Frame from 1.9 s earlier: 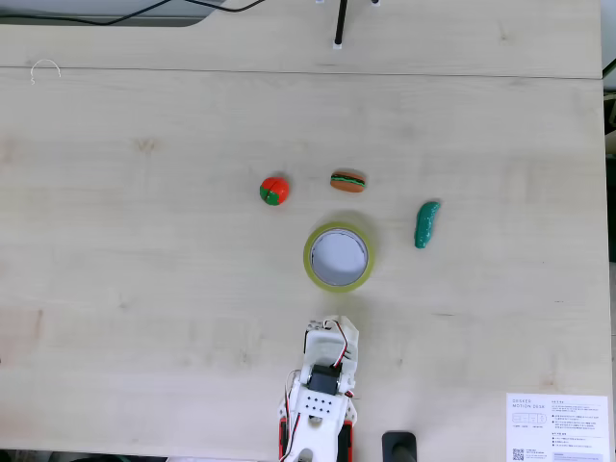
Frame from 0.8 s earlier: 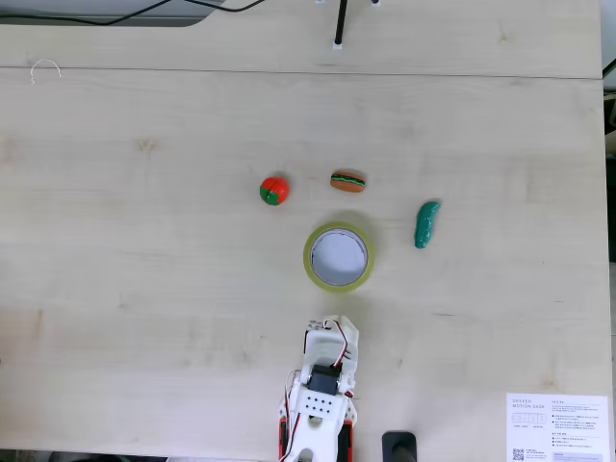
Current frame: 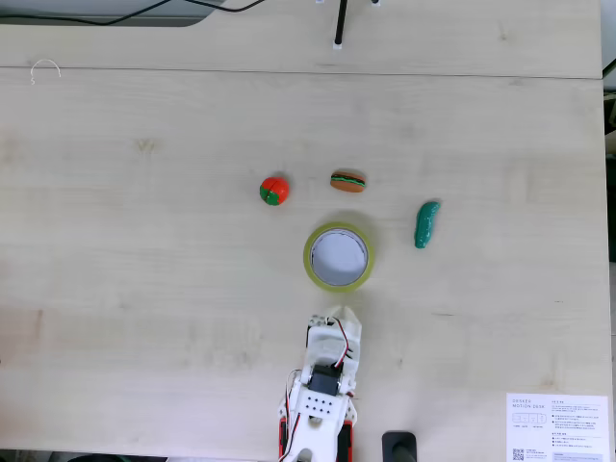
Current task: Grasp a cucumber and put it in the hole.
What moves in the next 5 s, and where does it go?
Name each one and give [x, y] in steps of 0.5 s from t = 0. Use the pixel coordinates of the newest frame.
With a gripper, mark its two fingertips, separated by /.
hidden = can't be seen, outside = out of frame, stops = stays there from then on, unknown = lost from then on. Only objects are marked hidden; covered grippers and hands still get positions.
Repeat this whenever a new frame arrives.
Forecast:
gripper: [348, 311]/[348, 311] [373, 299]/[373, 299] [418, 241]/[402, 233] [434, 232]/[402, 217] [438, 234]/[403, 218] [446, 232]/[412, 215] [445, 235]/[421, 223] [433, 233]/[418, 226] [421, 235]/[413, 232] [420, 238]/[412, 235] [426, 231]/[418, 228]

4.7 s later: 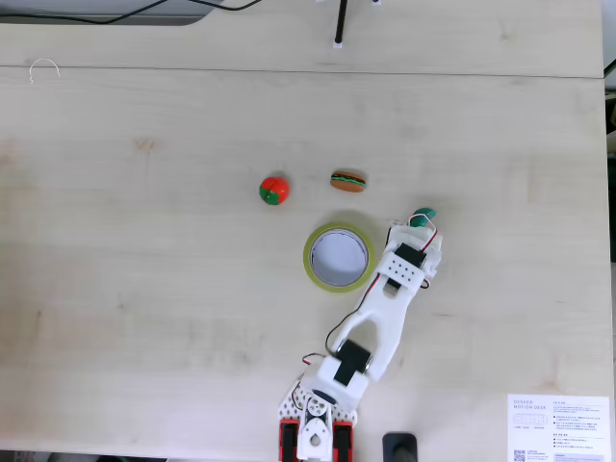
green toy cucumber: [417, 227] [423, 224] [372, 227] [341, 232] [339, 251] [334, 254] stops
gripper: [422, 235]/[414, 232] [428, 231]/[419, 228] [387, 236]/[378, 234] [344, 236]/[334, 235] [343, 244]/[299, 237] [342, 253]/[278, 244] [342, 272]/[291, 264] [341, 287]/[327, 284] [339, 301]/[335, 300] [337, 311]/[334, 310] [336, 320]/[333, 319]

